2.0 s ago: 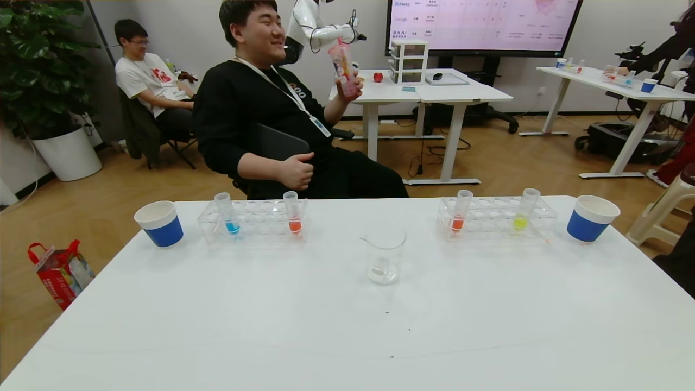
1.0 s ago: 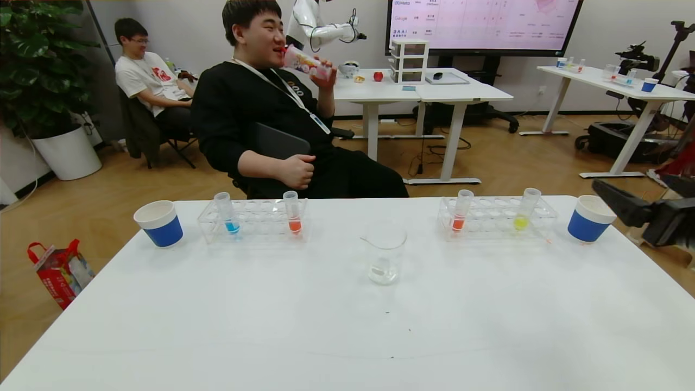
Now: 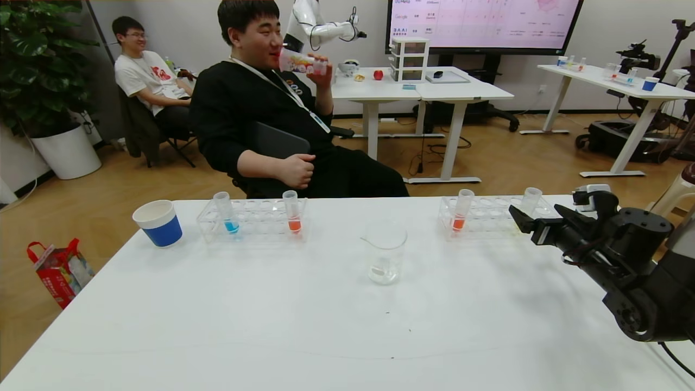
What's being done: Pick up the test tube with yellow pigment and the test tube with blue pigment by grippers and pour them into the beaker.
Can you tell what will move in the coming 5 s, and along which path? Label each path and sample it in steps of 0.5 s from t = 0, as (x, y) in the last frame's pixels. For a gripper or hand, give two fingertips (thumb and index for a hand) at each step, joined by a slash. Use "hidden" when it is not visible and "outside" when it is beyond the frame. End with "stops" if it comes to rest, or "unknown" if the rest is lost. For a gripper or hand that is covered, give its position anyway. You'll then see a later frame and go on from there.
test tube with yellow pigment: (526, 211) (526, 210) (526, 210) (527, 209) (530, 203) (535, 189) (528, 174) (469, 157) (430, 169) (412, 179) (406, 180)
pink drink cup with straw: (303, 63) (304, 68) (305, 73) (305, 77) (306, 79) (300, 87) (298, 90) (309, 73) (306, 69) stops
right gripper: (510, 207)/(556, 205) (511, 202)/(550, 201) (512, 196)/(544, 197) (513, 190)/(540, 192) (516, 183)/(544, 186) (521, 169)/(550, 171) (513, 155)/(543, 157) (447, 140)/(476, 135) (403, 156)/(418, 141) (387, 178)/(395, 158) (381, 184)/(388, 163)
hand on the right: (306, 70)/(309, 55) (303, 73)/(304, 57) (299, 77)/(298, 58) (297, 79)/(293, 59) (297, 80)/(295, 58) (291, 86)/(287, 67) (289, 90)/(286, 72) (302, 77)/(302, 60) (298, 75)/(298, 56) stops

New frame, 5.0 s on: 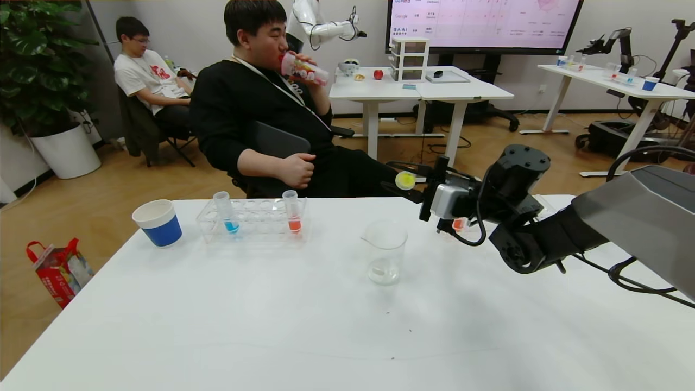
test tube with yellow pigment: (406, 180) (401, 179) (394, 188) (391, 192) (391, 191) (392, 190) (394, 189) (408, 153) (453, 145) (485, 156) (528, 174)
right gripper: (381, 184)/(388, 163) (376, 186)/(380, 167) (370, 197)/(371, 179) (367, 203)/(368, 186) (367, 204)/(368, 188) (367, 204)/(368, 189) (370, 203)/(371, 189) (383, 159)/(389, 140) (429, 127)/(445, 111) (465, 137)/(489, 132) (508, 153)/(539, 154)

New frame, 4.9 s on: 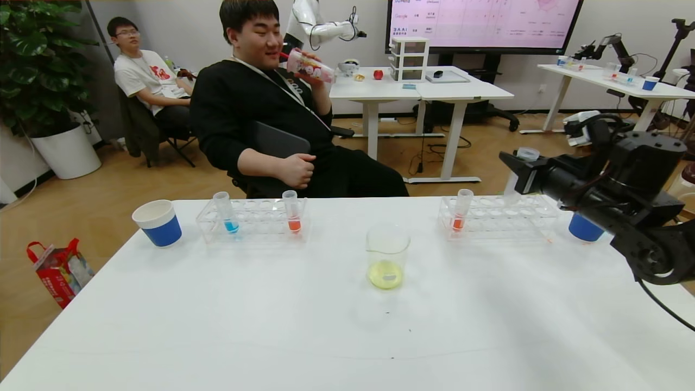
test tube with yellow pigment: (519, 175) (584, 168) (620, 174) (622, 191) (611, 206) (604, 213) (603, 215) hidden (603, 215) stops
pink drink cup with straw: (311, 66) (315, 69) (317, 70) (315, 69) (312, 70) (309, 69) (306, 69) (304, 70) (308, 71) (343, 74) (352, 79)
dark grey laptop: (279, 151) (277, 153) (270, 166) (264, 179) (263, 182) (267, 171) (269, 166) (270, 165) (270, 165) (271, 163) (274, 157)
right gripper: (500, 154)/(530, 155) (562, 145)/(595, 147) (601, 151)/(635, 154) (607, 167)/(640, 170) (598, 183)/(629, 185) (585, 187)/(625, 187) (563, 171)/(607, 168) (476, 120)/(518, 110) (511, 95)/(575, 88) (595, 92)/(675, 88) outside
hand on the left: (315, 156)/(311, 167) (312, 149)/(310, 165) (291, 144)/(290, 157) (276, 170)/(278, 186) (248, 191)/(245, 202) (252, 185)/(245, 199) (260, 178)/(253, 197) (296, 146)/(306, 160) (306, 138)/(311, 146) (311, 139)/(313, 146) (321, 143)/(320, 151)
hand on the right: (302, 73)/(304, 53) (306, 74)/(311, 56) (307, 75)/(313, 56) (305, 74)/(311, 56) (305, 75)/(309, 56) (303, 73)/(308, 55) (300, 73)/(305, 55) (299, 74)/(301, 55) (301, 75)/(306, 56) (333, 63)/(353, 57) (345, 67)/(365, 67)

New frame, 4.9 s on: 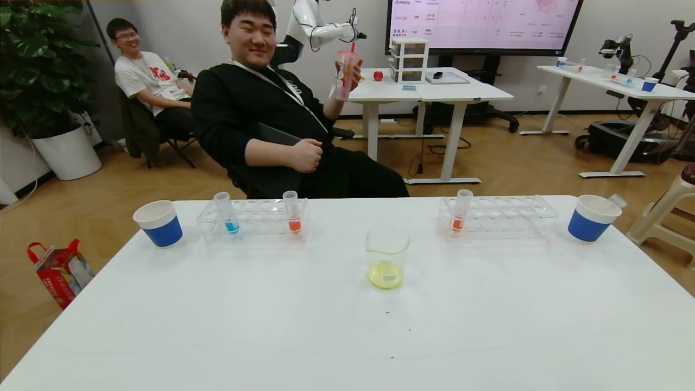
pink drink cup with straw: (345, 76) (370, 86) (355, 74) (337, 62) (319, 66) (310, 67) (311, 67) (312, 67) (314, 68) (305, 79) (300, 76)
left gripper: outside outside outside outside outside outside outside (65, 178)/(142, 184) (170, 187)/(225, 190) (189, 208)/(238, 209) (196, 203)/(243, 202)
hand on the right: (337, 64)/(358, 61) (366, 75)/(384, 82) (348, 66)/(367, 67) (327, 56)/(346, 50) (313, 64)/(325, 54) (305, 68)/(314, 55) (305, 68)/(315, 55) (306, 68)/(315, 56) (307, 71)/(317, 60) (299, 80)/(302, 65) (295, 80)/(299, 62)

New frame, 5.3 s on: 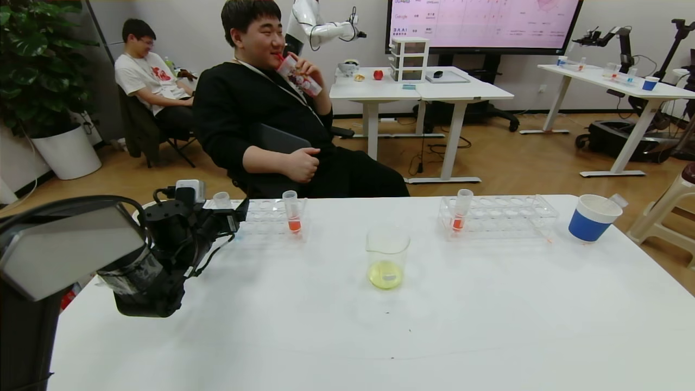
test tube with blue pigment: (227, 214) (225, 210) (224, 205) (218, 178) (258, 140) (316, 144) (350, 161) (365, 175) (377, 185) (383, 193) (384, 190)
left gripper: (203, 201)/(248, 200) (206, 196)/(241, 194) (210, 191)/(233, 188) (204, 161)/(230, 160) (245, 123)/(272, 122) (307, 126)/(333, 130) (347, 143)/(370, 153) (367, 158)/(386, 173) (382, 170)/(395, 188) (399, 180)/(402, 199) (404, 180)/(406, 199)

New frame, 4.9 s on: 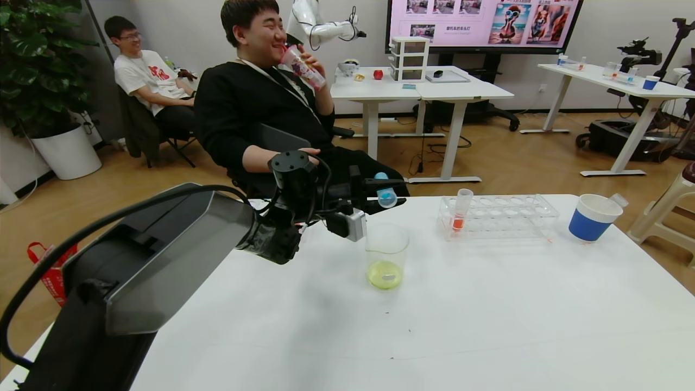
test tube with blue pigment: (384, 190) (383, 187) (381, 187) (381, 184) (380, 172) hidden hidden (313, 149) (226, 141) (148, 155) (119, 173)
pink drink cup with straw: (303, 67) (302, 65) (304, 61) (336, 60) (380, 87) (392, 87) (386, 80) (377, 79) (370, 78) (355, 69) (321, 68)
left gripper: (404, 180)/(406, 200) (403, 179)/(404, 197) (403, 180)/(403, 197) (403, 179)/(402, 195) (400, 163)/(399, 180) (356, 142)/(369, 155) (326, 135)/(348, 142) (309, 133)/(335, 134) (213, 124)/(239, 123) (132, 138)/(158, 136) (103, 156)/(130, 153)
hand on the right: (300, 73)/(303, 55) (300, 70)/(302, 53) (301, 68)/(303, 49) (328, 61)/(343, 50) (375, 80)/(391, 85) (385, 81)/(402, 90) (377, 77)/(395, 82) (367, 76)/(385, 75) (360, 72)/(380, 71) (347, 69)/(365, 66) (316, 74)/(327, 59)

